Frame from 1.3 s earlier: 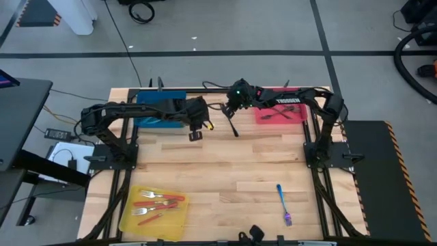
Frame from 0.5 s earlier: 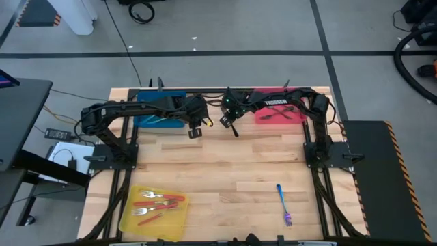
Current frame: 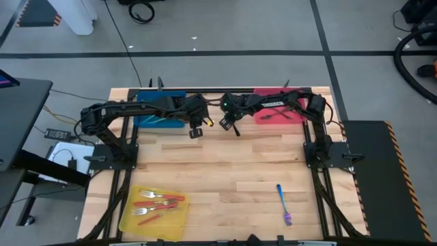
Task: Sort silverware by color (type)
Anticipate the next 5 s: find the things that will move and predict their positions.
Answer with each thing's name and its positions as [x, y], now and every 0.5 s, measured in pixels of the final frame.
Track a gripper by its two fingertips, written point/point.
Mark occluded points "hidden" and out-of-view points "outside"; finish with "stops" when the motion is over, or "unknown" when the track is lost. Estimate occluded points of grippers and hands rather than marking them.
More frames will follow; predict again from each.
black fork: [231, 123] [250, 116] [269, 109] [283, 104] [280, 103] [278, 103] stops
robot's left gripper: [201, 118]/[202, 121] [202, 117]/[202, 121] [202, 117]/[202, 121] [203, 117]/[204, 120] [206, 115]/[207, 118] [212, 113]/[213, 117] [229, 126]/[228, 133] [237, 137]/[235, 145] [229, 129]/[228, 136] [230, 132]/[229, 140] [230, 140]/[230, 148]
robot's right gripper: [228, 121]/[231, 118] [231, 120]/[231, 119] [245, 100]/[246, 99] [275, 99]/[275, 98] [274, 105]/[275, 103] [272, 105]/[275, 102] [274, 118]/[277, 115] [269, 137]/[271, 135] [276, 165]/[278, 163] [276, 194]/[279, 192] [282, 208]/[286, 206]

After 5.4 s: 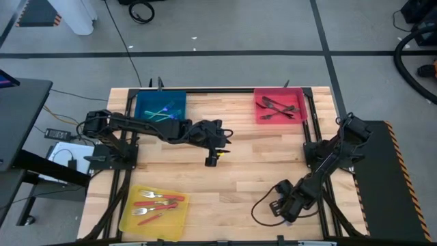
iridescent blue-purple fork: hidden [281, 202] [274, 179] [266, 149] [262, 143] [257, 136] [254, 135] [254, 128] [258, 124] [255, 126] [251, 130]
robot's left gripper: [231, 143]/[230, 151] [228, 144]/[228, 152] [228, 144]/[228, 151] [242, 135]/[244, 141] [248, 129]/[251, 133] [251, 133]/[253, 138] [251, 124]/[252, 128] [252, 131]/[253, 136] [248, 127]/[249, 132] [251, 123]/[251, 128] [251, 125]/[251, 126]
robot's right gripper: [285, 209]/[288, 207] [286, 205]/[287, 205] [280, 182]/[280, 182] [267, 151]/[267, 150] [258, 142]/[258, 141] [257, 137]/[257, 137] [252, 135]/[252, 135] [253, 133]/[253, 133] [261, 127]/[261, 127] [253, 134]/[253, 134] [253, 133]/[253, 133]

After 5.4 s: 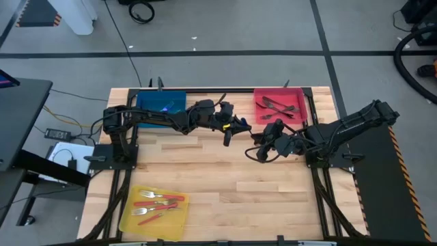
iridescent blue-purple fork: [250, 131] [231, 125] [183, 114] [168, 114] [164, 116] stops
robot's left gripper: [251, 126]/[251, 127] [236, 125]/[236, 125] [190, 105]/[190, 105] [162, 101]/[162, 102] [161, 104]/[162, 106] [166, 103]/[168, 107] [168, 101]/[170, 105] [165, 112]/[167, 116] [170, 121]/[171, 126] stops
robot's right gripper: [251, 138]/[252, 137] [252, 137]/[254, 133] [253, 138]/[255, 134] [253, 138]/[255, 133] [253, 138]/[255, 133] [255, 139]/[257, 134] [269, 134]/[269, 129] [275, 154]/[273, 149] [271, 161]/[270, 156] [271, 166]/[270, 161] [271, 165]/[269, 160]

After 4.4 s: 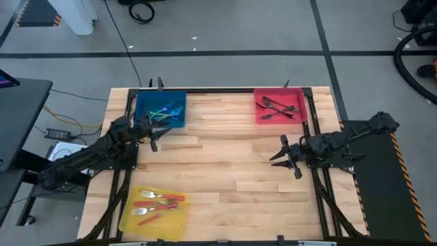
robot's left gripper: [171, 124]/[172, 128] [171, 125]/[172, 128] [171, 125]/[172, 129] [174, 146]/[173, 150] [172, 148]/[171, 152] stops
robot's right gripper: [272, 165]/[270, 160] [271, 165]/[269, 160] [271, 164]/[270, 160] [275, 155]/[274, 150] [277, 151]/[275, 146] stops

